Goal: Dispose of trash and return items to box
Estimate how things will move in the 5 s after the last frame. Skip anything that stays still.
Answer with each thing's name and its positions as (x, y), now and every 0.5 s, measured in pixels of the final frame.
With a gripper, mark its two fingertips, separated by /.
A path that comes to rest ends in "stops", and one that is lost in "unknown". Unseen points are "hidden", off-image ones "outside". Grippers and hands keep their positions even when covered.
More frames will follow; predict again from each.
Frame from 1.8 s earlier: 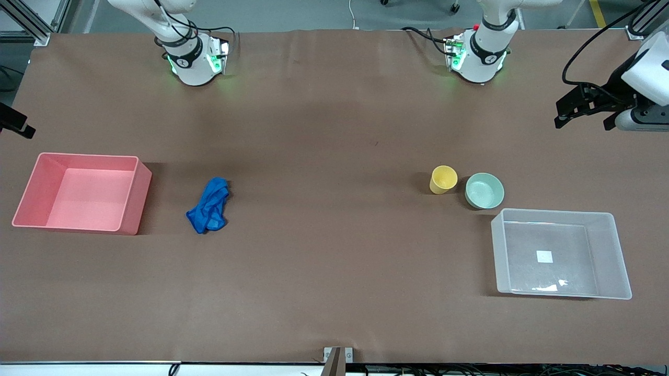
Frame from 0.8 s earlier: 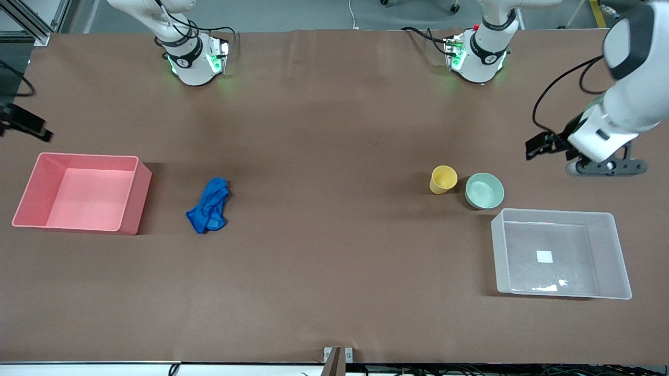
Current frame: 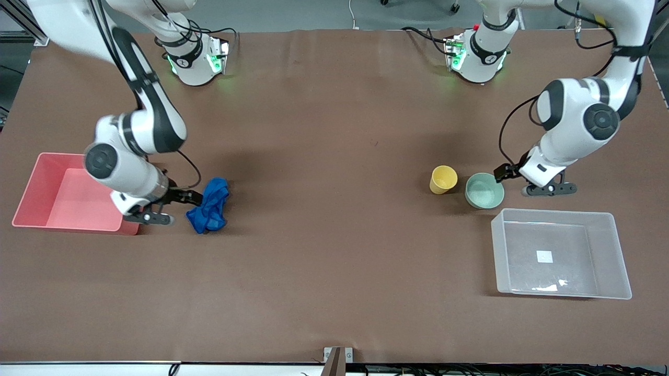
blue crumpled cloth: (209, 207) (210, 207) (205, 202) (145, 197) (84, 192) (99, 193) (110, 196) stops
green bowl: (484, 191) (484, 191) (487, 191) (504, 184) (529, 222) (534, 249) (527, 253) stops
robot's left gripper: (498, 181)/(525, 180) (490, 194)/(510, 192) (498, 196)/(500, 196) (518, 184)/(520, 183) (550, 221)/(551, 221) (553, 252)/(554, 252) (541, 253)/(543, 253) (544, 253)/(562, 252) (519, 212)/(553, 215) (452, 184)/(482, 189) (447, 179)/(473, 184)
robot's right gripper: (171, 201)/(199, 203) (194, 212)/(216, 212) (205, 207)/(210, 207) (139, 201)/(144, 201) (54, 196)/(59, 195) (95, 197)/(100, 196) (68, 196)/(95, 197) outside/(39, 161) outside/(20, 125) outside/(25, 130) outside/(28, 131)

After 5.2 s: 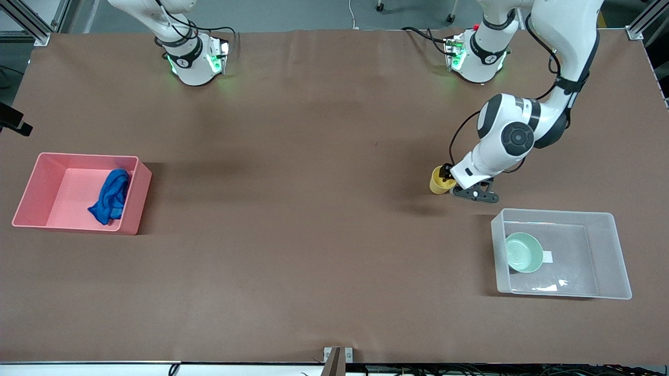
yellow cup: (443, 180) (446, 182) (475, 192) (530, 223) (539, 244) (531, 248) stops
robot's left gripper: (444, 179)/(468, 184) (447, 184)/(451, 185) (479, 193)/(479, 193) (554, 230)/(555, 230) (546, 248)/(548, 248) (540, 251)/(550, 253) (569, 224)/(605, 228) (562, 144)/(600, 147) (581, 127)/(627, 131) (578, 139)/(623, 143) (582, 136)/(628, 139)

